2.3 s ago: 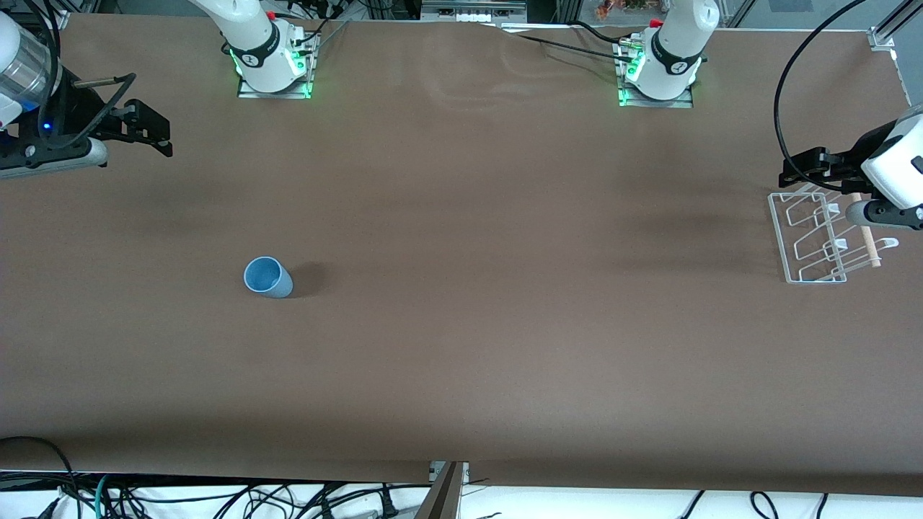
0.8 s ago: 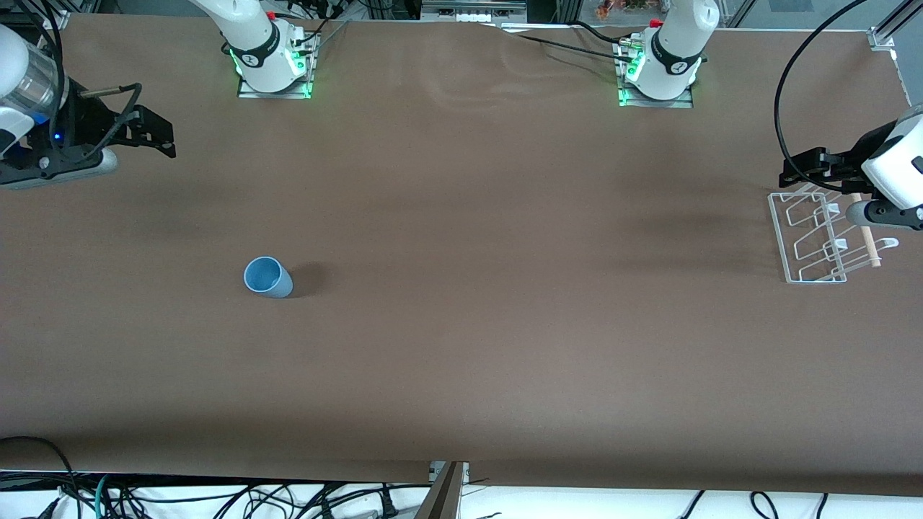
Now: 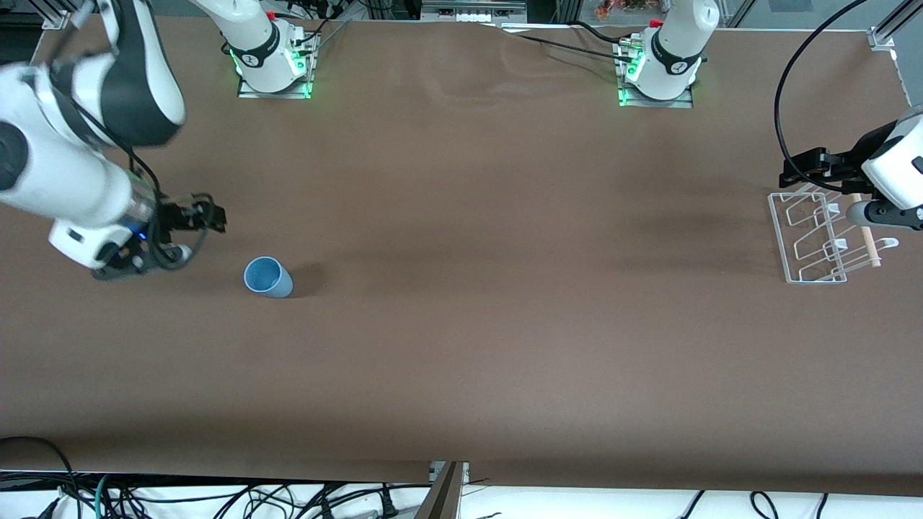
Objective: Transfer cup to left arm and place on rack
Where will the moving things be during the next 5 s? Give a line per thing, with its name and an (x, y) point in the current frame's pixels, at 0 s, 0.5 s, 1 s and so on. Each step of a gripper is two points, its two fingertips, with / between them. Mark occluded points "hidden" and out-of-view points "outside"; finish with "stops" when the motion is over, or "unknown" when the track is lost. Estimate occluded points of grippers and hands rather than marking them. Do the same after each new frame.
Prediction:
blue plastic cup: (268, 277) (268, 277) (268, 277) (268, 277) (268, 277) (282, 270) (335, 246) (421, 223) (510, 201) (532, 205) (532, 205)
robot's left gripper: (781, 181)/(838, 187) (781, 182)/(838, 188) (780, 183)/(836, 188) (777, 182)/(834, 189) (773, 182)/(829, 189) (763, 187)/(816, 198) (728, 196)/(771, 222) (684, 196)/(710, 240) (638, 186)/(648, 239) (613, 177)/(620, 232) (572, 170)/(578, 227)
robot's right gripper: (170, 239)/(219, 228) (202, 275)/(246, 265) (215, 288)/(257, 278) (226, 287)/(266, 278) (240, 285)/(259, 281) (261, 274)/(263, 274) (314, 242)/(315, 242) (402, 199)/(404, 200) (498, 181)/(500, 183) (519, 185)/(520, 187) (519, 185)/(521, 188)

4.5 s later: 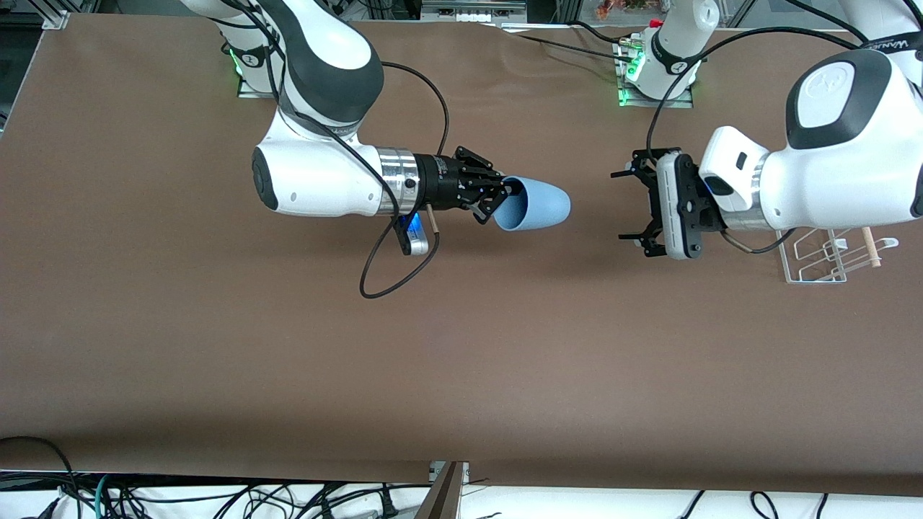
blue plastic cup: (532, 205) (532, 205) (531, 208) (531, 211) (533, 214) (534, 218) (586, 223) (670, 229) hidden (893, 188) (885, 192)
robot's left gripper: (614, 177)/(621, 232) (573, 170)/(579, 227) (544, 179)/(551, 235) (535, 188)/(543, 241) (530, 193)/(537, 236) (533, 195)/(539, 237) (565, 201)/(573, 242) (679, 206)/(690, 244) (815, 185)/(833, 221) (882, 166)/(893, 206) (882, 176)/(880, 215)
robot's right gripper: (519, 184)/(520, 187) (519, 185)/(521, 188) (519, 186)/(521, 189) (518, 190)/(519, 192) (515, 193)/(516, 196) (515, 188)/(520, 197) (481, 177)/(501, 220) (364, 159)/(387, 202) (222, 128)/(248, 147) (186, 147)/(231, 157) (129, 177)/(185, 176)

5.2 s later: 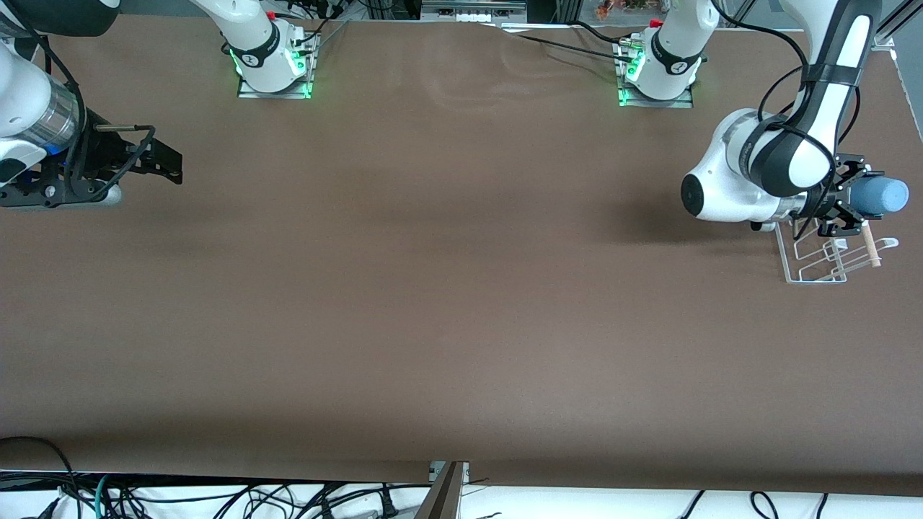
blue plastic cup: (878, 195) (885, 184) (870, 176) (856, 169) (849, 171) (841, 176) (802, 192) stops
robot's left gripper: (880, 177)/(878, 216) (888, 169)/(887, 205) (868, 159)/(869, 193) (855, 153)/(856, 186) (853, 159)/(852, 191) (845, 162)/(845, 193) (847, 162)/(849, 202) (842, 159)/(865, 196) (846, 169)/(901, 198) (814, 162)/(878, 176) (787, 160)/(846, 162)

